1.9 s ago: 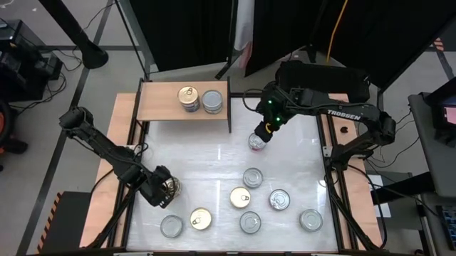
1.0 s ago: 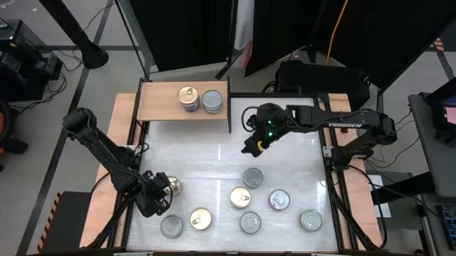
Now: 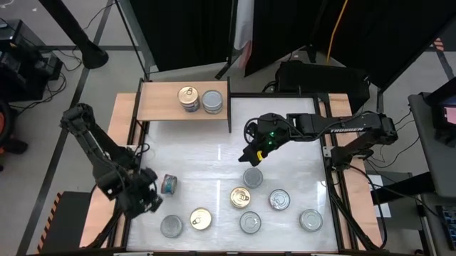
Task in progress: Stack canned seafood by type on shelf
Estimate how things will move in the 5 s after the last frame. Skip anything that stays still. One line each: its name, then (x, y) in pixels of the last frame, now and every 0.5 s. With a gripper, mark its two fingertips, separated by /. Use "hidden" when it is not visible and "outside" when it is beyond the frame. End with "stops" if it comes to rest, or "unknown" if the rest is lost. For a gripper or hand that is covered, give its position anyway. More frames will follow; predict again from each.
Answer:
gold-lidded can: (169, 184) (169, 186) (170, 184) (171, 160) (178, 85) (183, 80) (187, 90) stops
robot's left gripper: (154, 193)/(157, 196) (157, 181)/(174, 186) (162, 183)/(175, 185) (169, 156)/(177, 159) (175, 71)/(183, 81) (189, 74)/(192, 84) (189, 83)/(191, 93) (187, 82)/(189, 99) (186, 84)/(191, 102) (170, 63)/(183, 79) (181, 110)/(182, 117)
robot's right gripper: (239, 161)/(239, 161) (238, 161)/(238, 160) (238, 164)/(238, 164) (238, 164)/(238, 164) (237, 143)/(237, 143) (240, 131)/(240, 130) (241, 131)/(241, 131) (242, 126)/(242, 126) (242, 127)/(242, 127) (254, 132)/(254, 132) (263, 137)/(264, 137)

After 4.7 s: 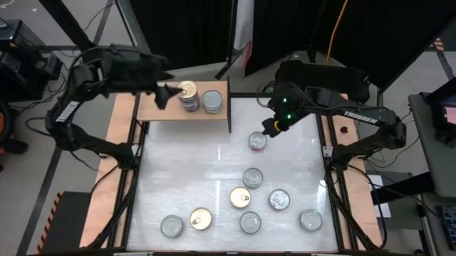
red-labelled can: (257, 142) (257, 142) (257, 142) (260, 143) (264, 144) (265, 144) (267, 143) (264, 140) (244, 126) (239, 107) (233, 89)
robot's left gripper: (176, 80)/(183, 92) (181, 125)/(182, 129) (186, 128)/(187, 131) (191, 126)/(192, 129) (191, 113)/(192, 117) (191, 104)/(193, 107) (192, 104)/(193, 107) (191, 104)/(193, 107) (203, 96)/(206, 101) (204, 66)/(208, 78) (218, 68)/(219, 79)
robot's right gripper: (263, 134)/(263, 134) (264, 146)/(264, 146) (264, 145)/(264, 145) (268, 147)/(268, 147) (281, 153)/(281, 153) (267, 141)/(275, 142) (262, 140)/(278, 140) (268, 143)/(272, 142) (240, 123)/(243, 119) (236, 77)/(236, 72) (236, 84)/(236, 78)

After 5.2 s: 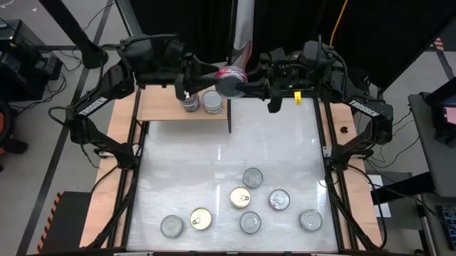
red-labelled can: (231, 82) (230, 81) (230, 79) (216, 91) (194, 112) (176, 126) (174, 116) (167, 111) (166, 107) stops
robot's left gripper: (219, 70)/(218, 82) (223, 79)/(222, 86) (223, 78)/(223, 83) (199, 85)/(200, 90) (165, 106)/(170, 112) (172, 125)/(177, 131) (168, 117)/(170, 124) (162, 108)/(164, 115) (165, 107)/(167, 114) (163, 103)/(167, 115) (156, 102)/(165, 116)
robot's right gripper: (237, 86)/(236, 80) (237, 84)/(236, 78) (236, 81)/(235, 75) (247, 74)/(247, 62) (255, 64)/(258, 53) (258, 64)/(261, 53) (261, 62)/(265, 52) (262, 63)/(266, 52) (262, 63)/(266, 52) (262, 64)/(266, 52) (262, 67)/(267, 56)

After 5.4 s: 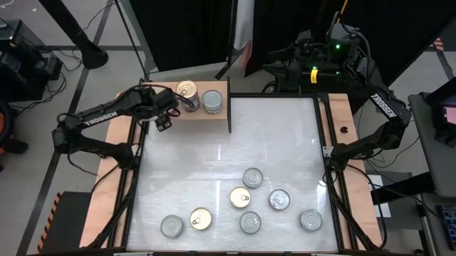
robot's left gripper: (155, 100)/(163, 115) (148, 111)/(156, 118) (158, 114)/(159, 114) (163, 111)/(164, 111) (178, 115)/(179, 115) (186, 116)/(186, 116) (192, 112)/(192, 112) (193, 110)/(193, 110) (209, 116)/(209, 116) (214, 116)/(214, 116) (216, 112)/(216, 112)

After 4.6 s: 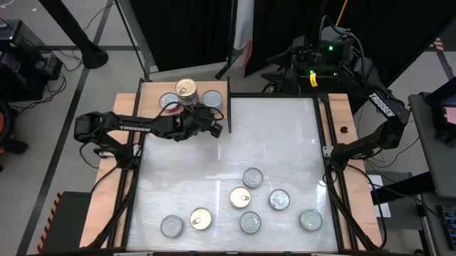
robot's left gripper: (213, 114)/(214, 114) (217, 113)/(217, 113) (205, 139)/(205, 139) (178, 182)/(178, 182) (176, 199)/(176, 199) (181, 202)/(181, 202) (184, 197)/(184, 197) (189, 189)/(189, 189) (194, 176)/(194, 176) (192, 182)/(192, 182) (192, 180)/(192, 180)
robot's right gripper: (261, 75)/(266, 61) (261, 75)/(266, 61) (267, 105)/(272, 93) (263, 164)/(267, 155) (264, 181)/(264, 181) (260, 183)/(260, 183) (265, 184)/(265, 184) (275, 181)/(275, 181) (265, 178)/(265, 178) (266, 183)/(266, 183) (264, 185)/(264, 185)

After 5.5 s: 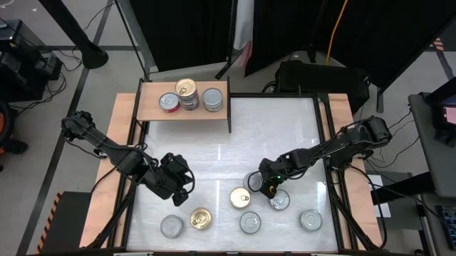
silver can: (253, 182) (253, 182) (254, 182) (256, 182) (259, 181) (259, 179) (258, 179) (242, 137) (222, 86) (216, 82) (213, 90)
robot's left gripper: (192, 180)/(192, 180) (192, 181)/(192, 181) (192, 180)/(192, 180) (192, 181)/(192, 181) (191, 180)/(191, 180) (193, 176)/(193, 176) (192, 177)/(192, 178) (192, 176)/(192, 177) (195, 168)/(195, 168) stops
robot's right gripper: (267, 184)/(267, 184) (265, 185)/(265, 185) (262, 184)/(262, 184) (269, 183)/(269, 183) (273, 175)/(273, 174) (254, 181)/(266, 172) (253, 180)/(262, 170) (245, 170)/(247, 165) (222, 87)/(223, 80) (213, 95)/(213, 88) (216, 98)/(215, 90)

